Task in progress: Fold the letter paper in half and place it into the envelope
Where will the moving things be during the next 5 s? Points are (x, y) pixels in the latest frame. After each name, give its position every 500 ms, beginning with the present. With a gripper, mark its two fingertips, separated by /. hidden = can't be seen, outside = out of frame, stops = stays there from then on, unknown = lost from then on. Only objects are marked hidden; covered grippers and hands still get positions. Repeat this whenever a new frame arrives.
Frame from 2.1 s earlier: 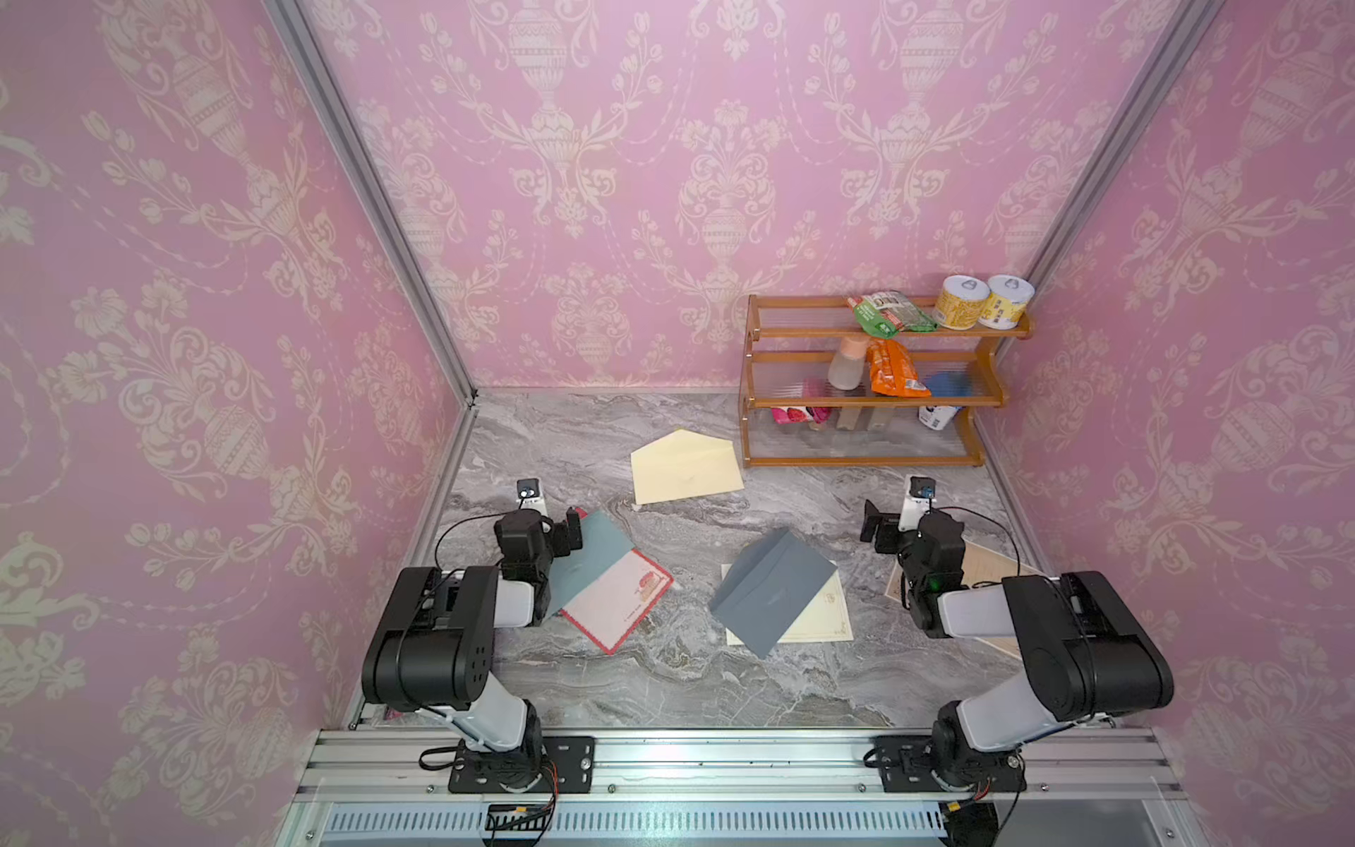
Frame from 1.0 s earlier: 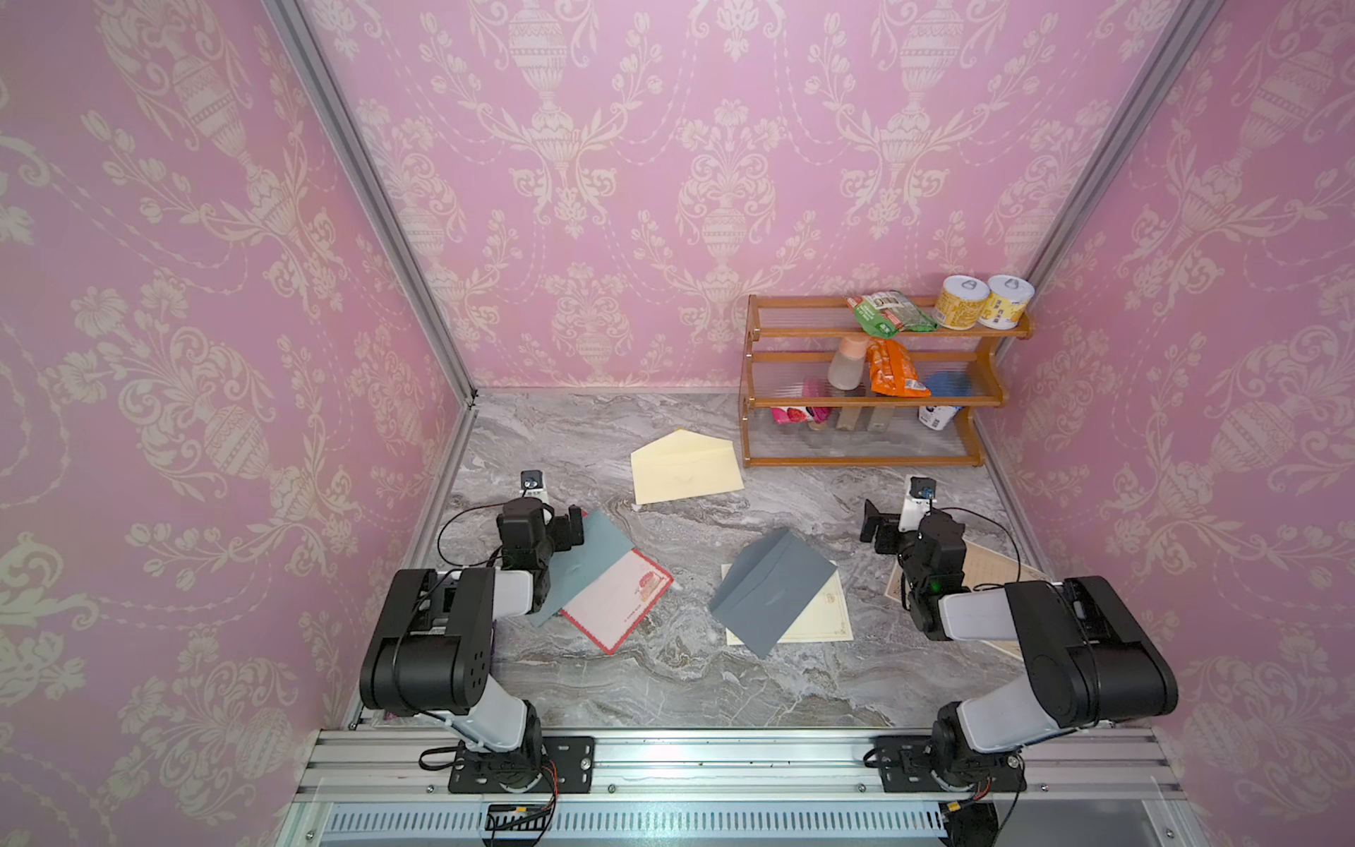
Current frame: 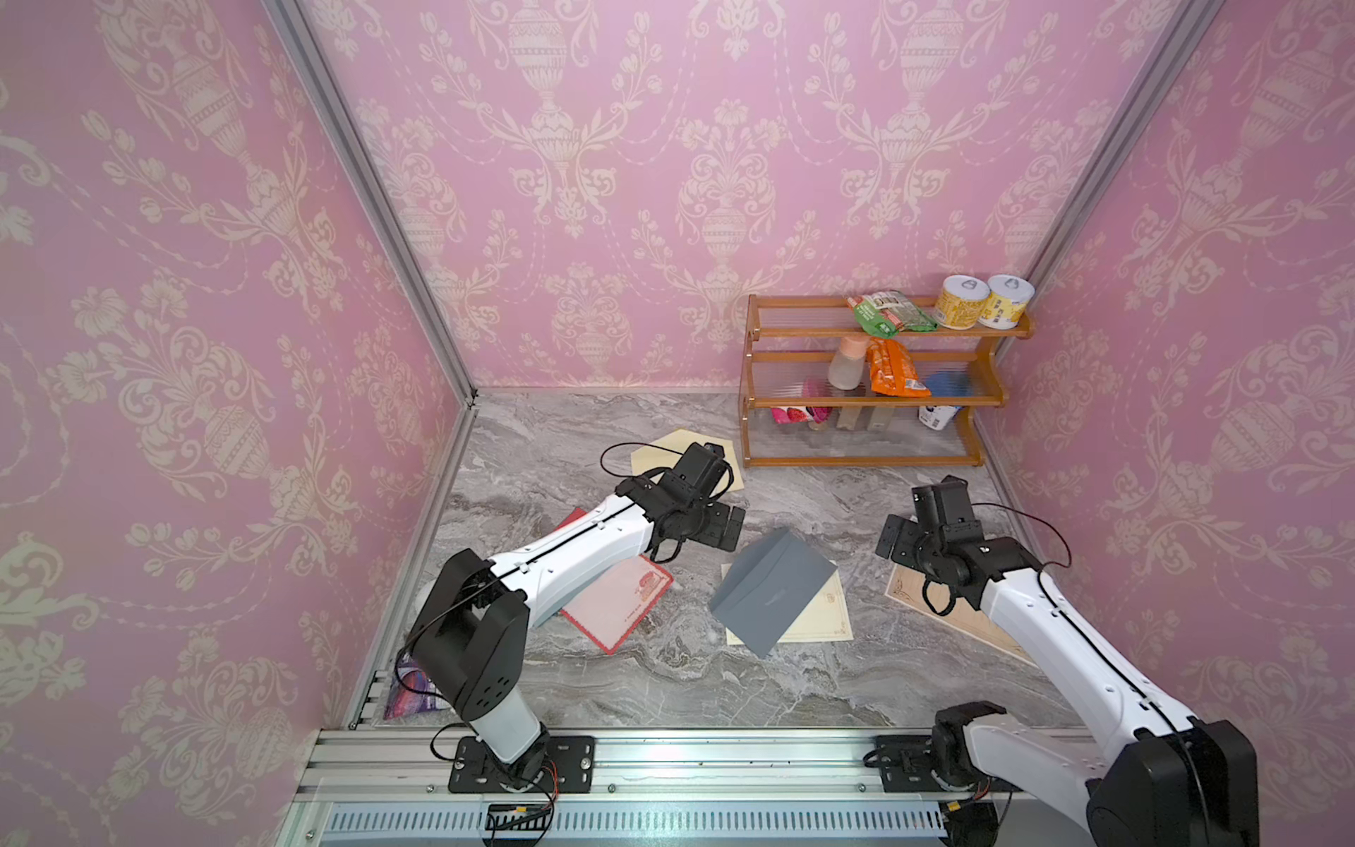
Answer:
grey envelope: (773, 589) (773, 589) (776, 588) (760, 573) (707, 540) (688, 533) stops
robot's left gripper: (686, 514)/(736, 530) (728, 564)/(765, 580) (754, 570)/(754, 571) (761, 541)/(761, 542) (684, 500)/(685, 500) (652, 513)/(678, 513) (701, 535)/(722, 538) (740, 572)/(740, 572) (746, 582)/(747, 582) stops
robot's right gripper: (888, 536)/(945, 557) (879, 545)/(936, 567) (878, 540)/(936, 563) (864, 539)/(921, 560) (829, 544)/(885, 559) (814, 548)/(870, 560) (812, 554)/(867, 565) (815, 579)/(866, 597) (809, 573)/(855, 596) (798, 562)/(835, 588) (791, 531)/(812, 558)

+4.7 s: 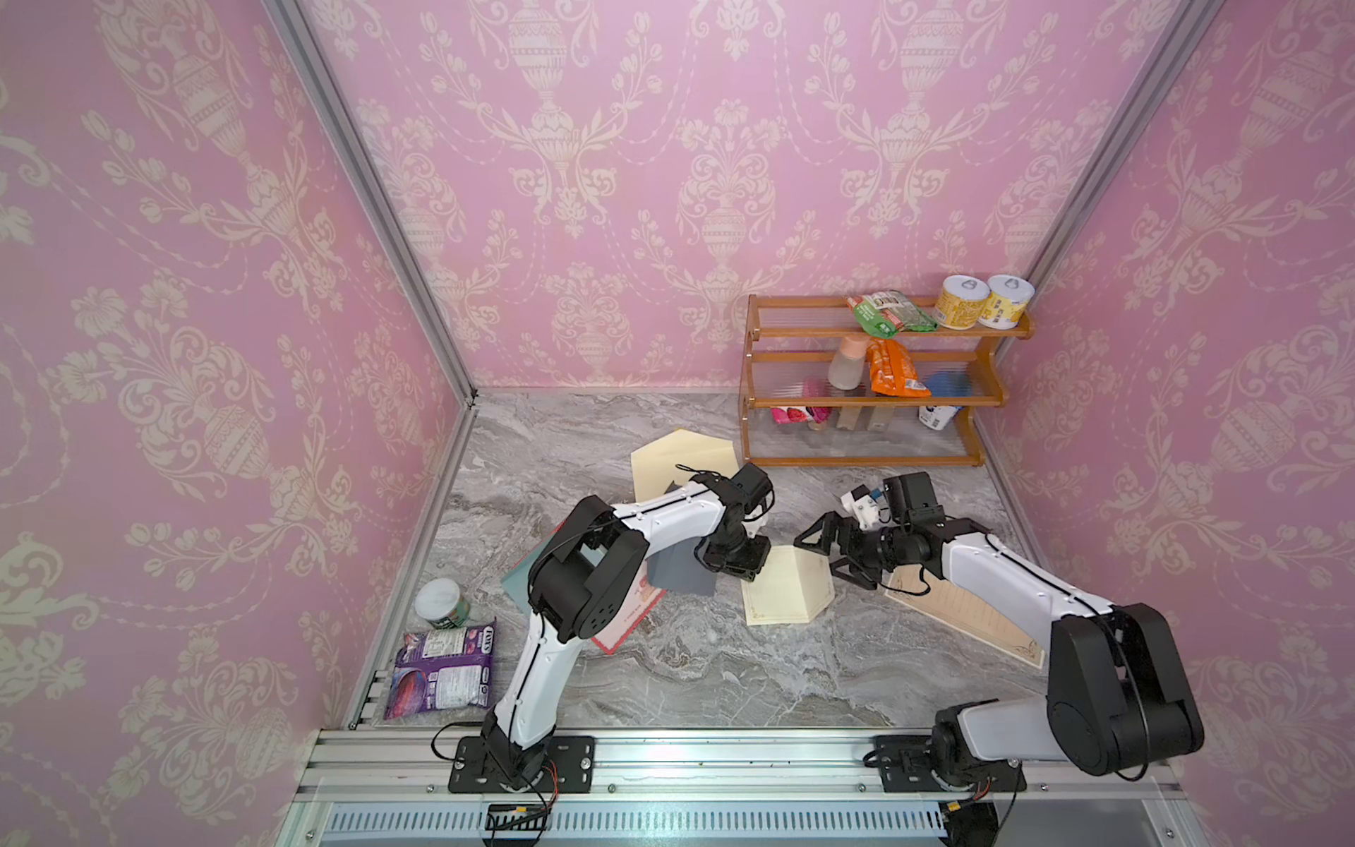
cream letter paper: (788, 584) (781, 582) (766, 574) (754, 567) (754, 567) (754, 567) (755, 567) (756, 566) (765, 551) (774, 517) (774, 489)
robot's left gripper: (752, 580)/(752, 580) (756, 575)/(757, 575) (739, 557)/(745, 558) (711, 529)/(736, 532) (734, 550)/(735, 550) (743, 550)/(744, 550) (753, 547)/(753, 547) (753, 548)/(754, 548) (741, 514)/(781, 517) (706, 491)/(750, 466) (729, 494)/(757, 455)
robot's right gripper: (795, 542)/(826, 569) (791, 537)/(803, 556) (772, 547)/(783, 564) (778, 549)/(797, 567) (779, 559)/(812, 584) (771, 570)/(802, 598) (754, 568)/(778, 601) (758, 570)/(768, 592) (775, 578)/(775, 579) (788, 522)/(788, 523) (775, 491)/(775, 492)

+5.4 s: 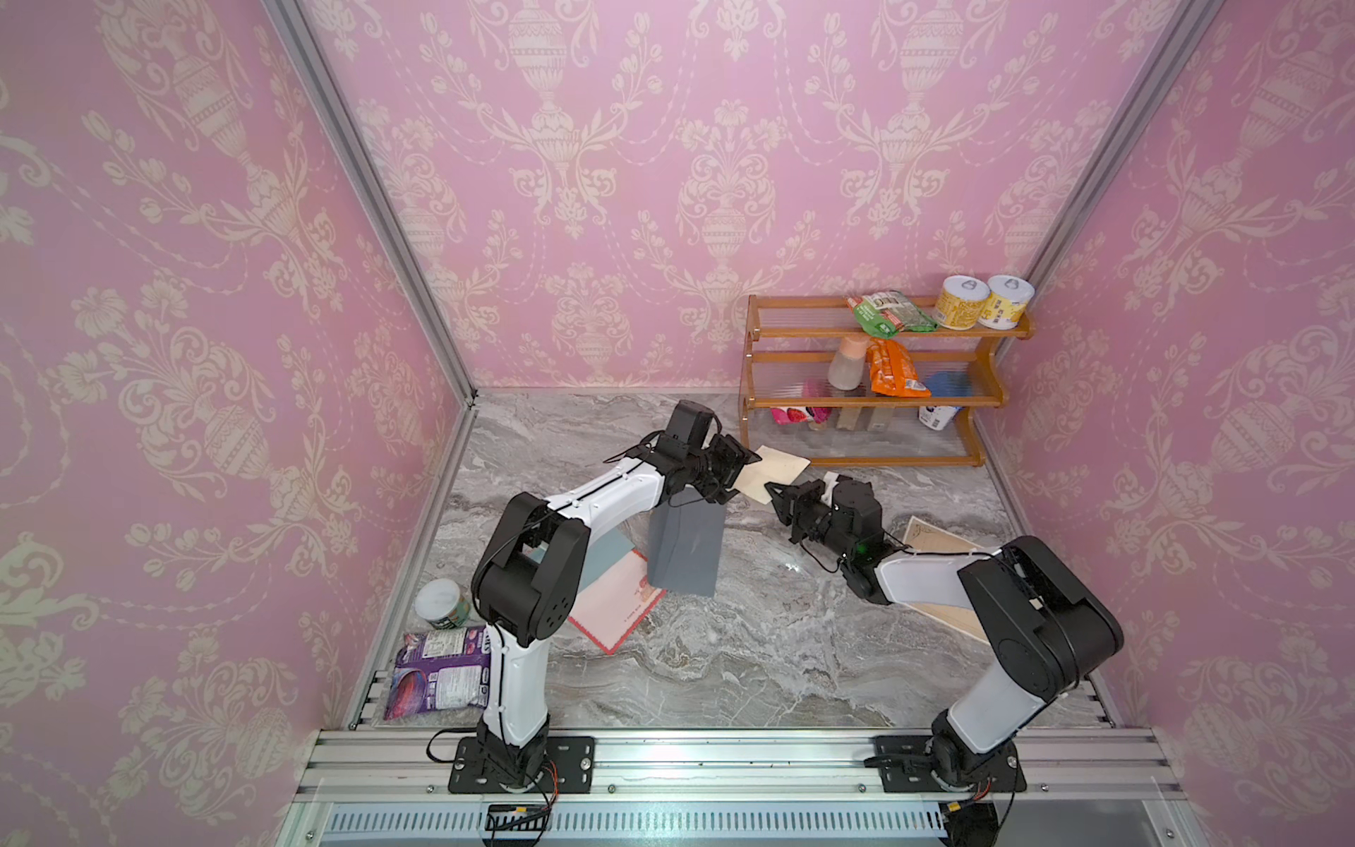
cream letter paper: (771, 474) (771, 472) (765, 475) (762, 476) (766, 465) (773, 452) (780, 454) stops
robot's left gripper: (744, 484)/(759, 458) (752, 474)/(752, 473) (747, 476)/(748, 476) (746, 480)/(747, 480) (752, 458)/(752, 458) (756, 446)/(756, 446) (761, 452)/(762, 451) (764, 454)/(765, 454) (772, 449)/(772, 448) (774, 449)/(774, 448) (736, 479)/(772, 448)
robot's right gripper: (767, 484)/(767, 485) (765, 473)/(764, 486) (770, 469)/(770, 470) (776, 463)/(776, 463) (795, 448)/(798, 491) (806, 492)/(817, 540) (800, 471)/(804, 518) (801, 447)/(797, 493) (786, 440)/(776, 479) (787, 448)/(781, 464) (801, 460)/(801, 461)

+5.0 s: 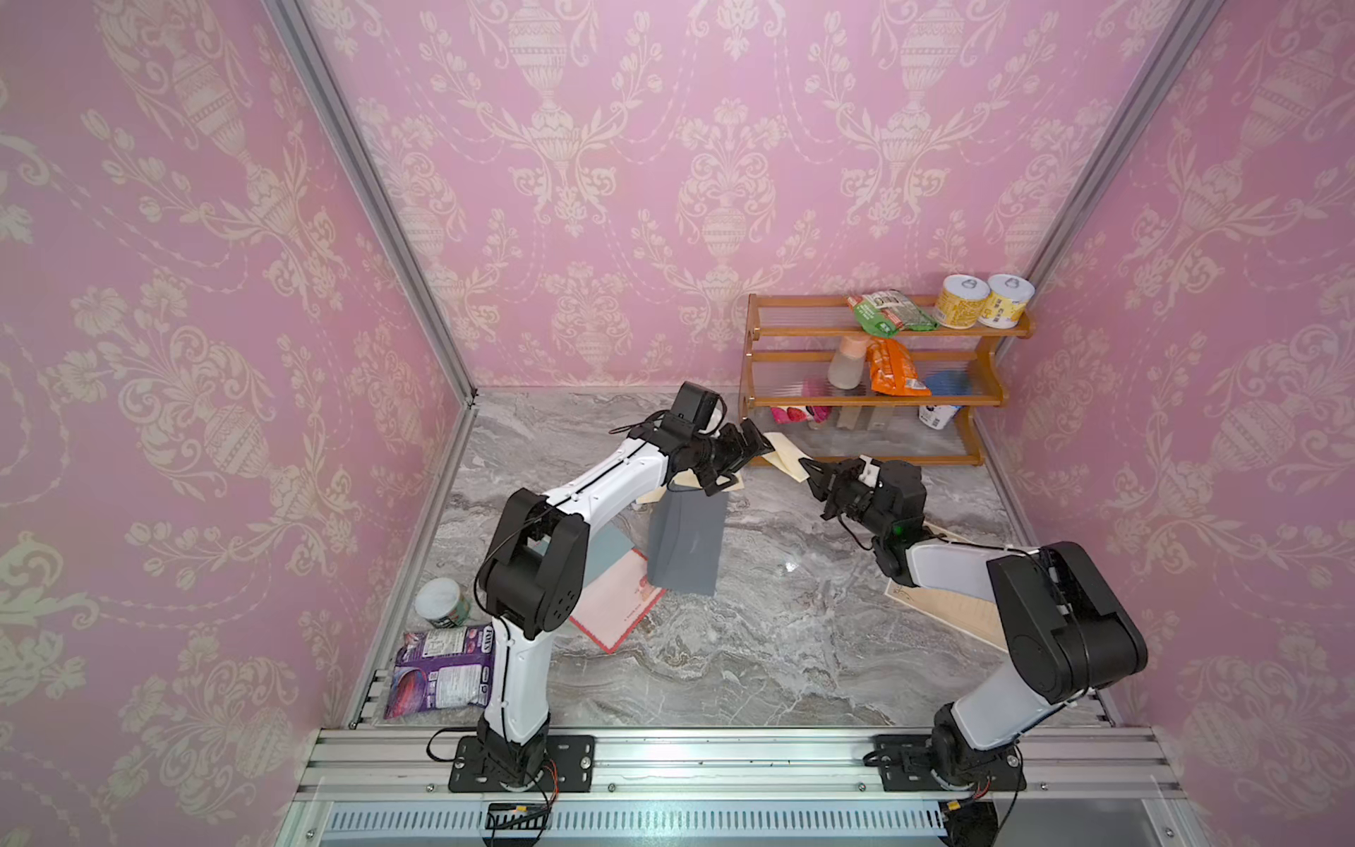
cream letter paper: (785, 455) (784, 466) (775, 461) (774, 457) (769, 457) (753, 457) (743, 449) (743, 438) (744, 436) (747, 432) (771, 462)
robot's left gripper: (737, 479)/(772, 448) (727, 460)/(760, 433) (745, 458)/(770, 434) (754, 451)/(769, 436) (760, 438)/(760, 437) (737, 452)/(737, 452) (727, 442)/(727, 441) (731, 433)/(731, 432) (738, 434)/(738, 434) (734, 450)/(748, 423) (675, 468)/(717, 443)
robot's right gripper: (801, 460)/(801, 461) (804, 465)/(804, 465) (791, 459)/(791, 460) (783, 447)/(783, 448) (769, 428)/(767, 474) (769, 431)/(763, 469) (762, 435)/(753, 467) (752, 432)/(743, 464) (747, 436)/(744, 448) (753, 430)/(753, 431) (770, 453)/(770, 454)

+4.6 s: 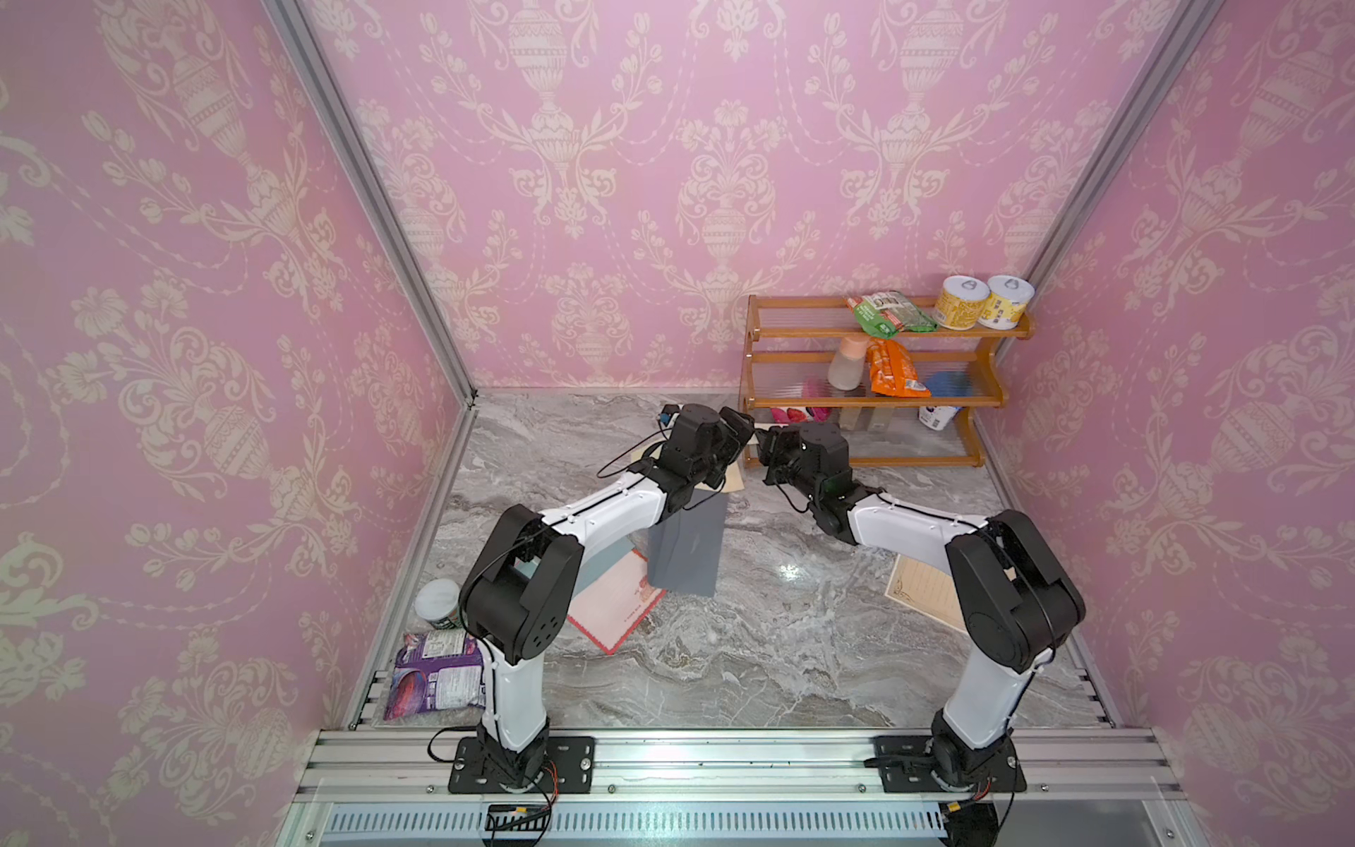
grey envelope: (688, 542) (688, 542) (688, 542) (688, 542) (687, 534) (691, 517) (707, 508) (714, 515) stops
cream letter paper: (754, 432) (775, 470) (777, 491) (777, 491) (774, 495) (756, 493) (747, 502) (726, 498) (719, 492) stops
robot's left gripper: (726, 456)/(750, 418) (666, 481)/(711, 462) (626, 527)/(673, 521) (640, 532)/(665, 529) (654, 532)/(655, 532) (667, 513)/(667, 513) (689, 497)/(689, 497) (701, 498)/(701, 498) stops
robot's right gripper: (757, 429)/(757, 430) (772, 468)/(772, 469) (771, 492)/(771, 493) (771, 494)/(771, 495) (772, 501)/(772, 502) (749, 494)/(750, 494) (743, 513)/(744, 513) (723, 505)/(723, 505) (713, 494)/(714, 494) (708, 508)/(709, 508) (703, 513)/(705, 514)

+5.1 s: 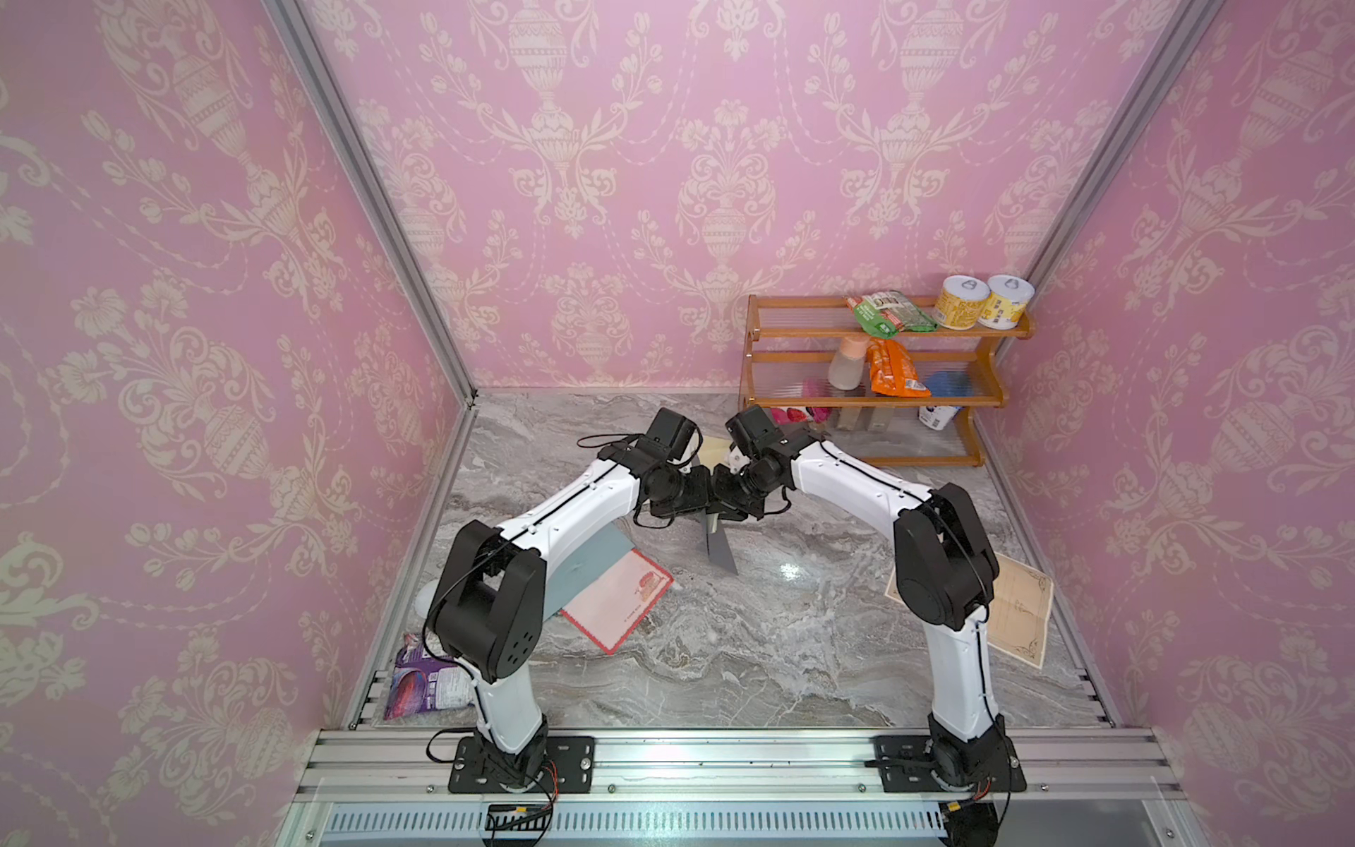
grey envelope: (718, 521) (722, 522) (725, 523) (728, 524) (732, 525) (737, 525) (738, 524) (735, 520) (741, 520) (747, 523) (756, 529)
cream letter paper: (714, 502) (718, 500) (722, 497) (726, 499) (731, 508) (735, 515) (734, 517) (733, 515) (738, 517) (742, 523) (745, 529)
robot's left gripper: (706, 504)/(706, 504) (705, 508)/(705, 508) (714, 506)/(715, 505) (728, 509)/(729, 509) (730, 509)/(730, 509) (728, 508)/(729, 508) (729, 509)/(729, 509) (734, 503)/(734, 503) (738, 499)/(739, 499) (733, 512)/(734, 512) (731, 519)/(731, 519)
robot's right gripper: (702, 511)/(710, 515) (714, 504)/(715, 505) (712, 490)/(713, 491) (717, 496)/(718, 497) (731, 522)/(731, 523) (726, 517)/(740, 524) (724, 519)/(762, 538) (724, 518)/(763, 539) (739, 501)/(780, 524) (731, 501)/(769, 525) (727, 511)/(765, 533)

